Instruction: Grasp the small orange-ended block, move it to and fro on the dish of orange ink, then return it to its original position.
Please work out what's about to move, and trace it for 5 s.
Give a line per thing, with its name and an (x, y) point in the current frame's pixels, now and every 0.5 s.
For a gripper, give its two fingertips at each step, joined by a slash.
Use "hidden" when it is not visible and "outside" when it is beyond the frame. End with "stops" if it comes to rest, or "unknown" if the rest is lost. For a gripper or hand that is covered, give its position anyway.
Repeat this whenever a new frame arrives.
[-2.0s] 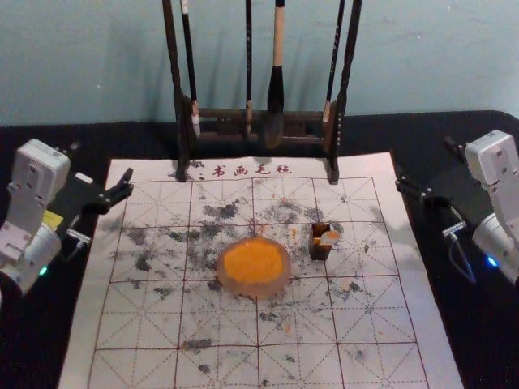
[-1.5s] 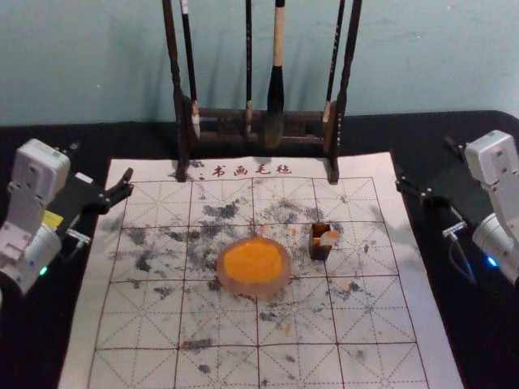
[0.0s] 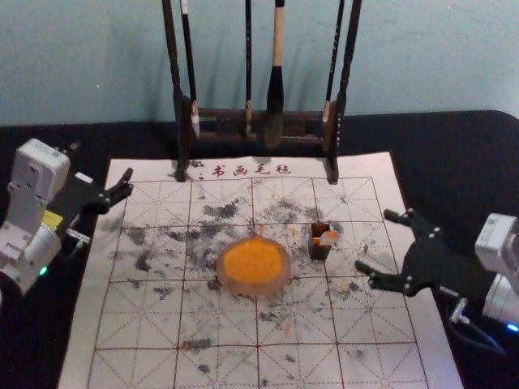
small orange-ended block: (325, 240) (325, 240) (325, 240) (325, 240) (325, 240) (325, 240) (325, 240) (326, 238) (325, 232) (318, 216) (294, 212)
robot's right gripper: (358, 260)/(386, 212) (327, 258)/(347, 207) (315, 250)/(331, 201) (312, 254)/(327, 205) (312, 256)/(326, 208) (311, 255)/(325, 209) (314, 244)/(322, 219) (319, 235)/(321, 229) (317, 222)/(320, 216) (313, 205)/(315, 198) (284, 201)/(287, 195)

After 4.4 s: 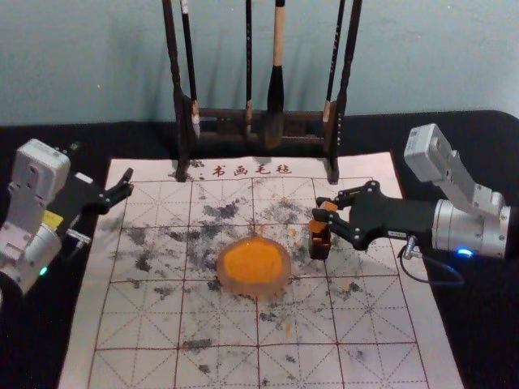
small orange-ended block: (323, 217) (299, 210) (272, 219) (260, 233) (257, 241) (258, 240) (260, 243) (263, 248) (254, 253) (248, 245) (258, 239)
robot's right gripper: (315, 208)/(317, 202) (291, 201)/(293, 195) (263, 209)/(266, 204) (251, 223)/(253, 218) (247, 230)/(250, 225) (248, 230)/(251, 224) (255, 228)/(258, 223) (259, 239)/(262, 233) (245, 246)/(247, 240) (237, 238)/(239, 232) (249, 229)/(251, 223)

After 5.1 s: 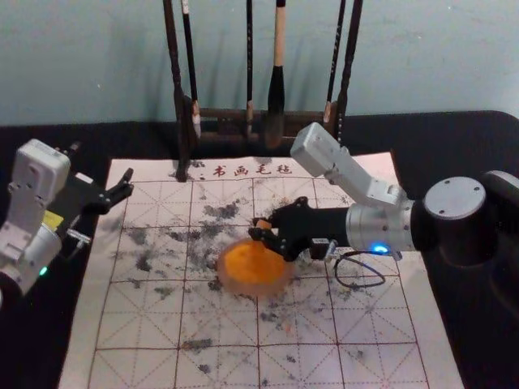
small orange-ended block: (261, 238) (262, 248) (264, 259) (264, 250) (265, 242) (267, 240) (258, 255) (247, 259) (247, 239) (255, 235) (259, 221)
robot's right gripper: (252, 229)/(254, 223) (263, 238)/(266, 232) (254, 250)/(256, 244) (238, 245)/(240, 239) (245, 229)/(247, 223) (261, 233)/(263, 227) (253, 250)/(255, 244) (236, 249)/(238, 243) (237, 230)/(239, 224) (245, 225)/(248, 219) (250, 212)/(253, 207)

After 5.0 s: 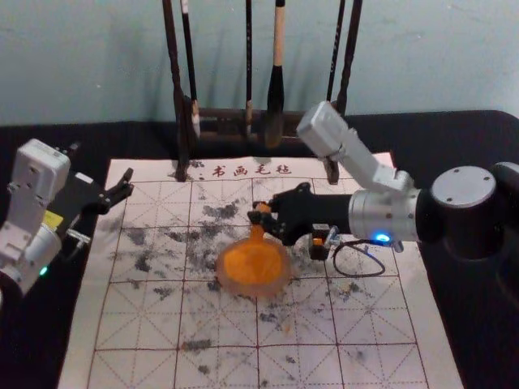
small orange-ended block: (259, 221) (299, 186) (326, 211) (331, 222) (328, 224) (324, 226) (322, 229) (322, 232) (322, 235) stops
robot's right gripper: (250, 212)/(253, 207) (291, 173)/(296, 169) (324, 198)/(329, 194) (326, 210)/(330, 206) (322, 210)/(327, 206) (316, 212)/(321, 207) (312, 218)/(316, 213) (313, 224)/(317, 218) (315, 227)/(319, 222) (315, 227)/(319, 222) (306, 235)/(324, 212)

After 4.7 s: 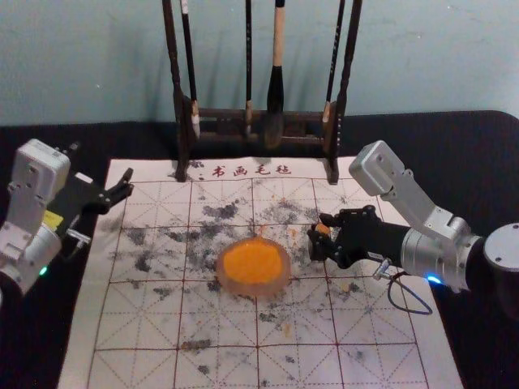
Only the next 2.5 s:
robot's right gripper: (311, 230)/(321, 218) (303, 239)/(326, 208) (300, 242)/(330, 202) (343, 168)/(391, 144) (354, 193)/(401, 174) (353, 191)/(401, 172)

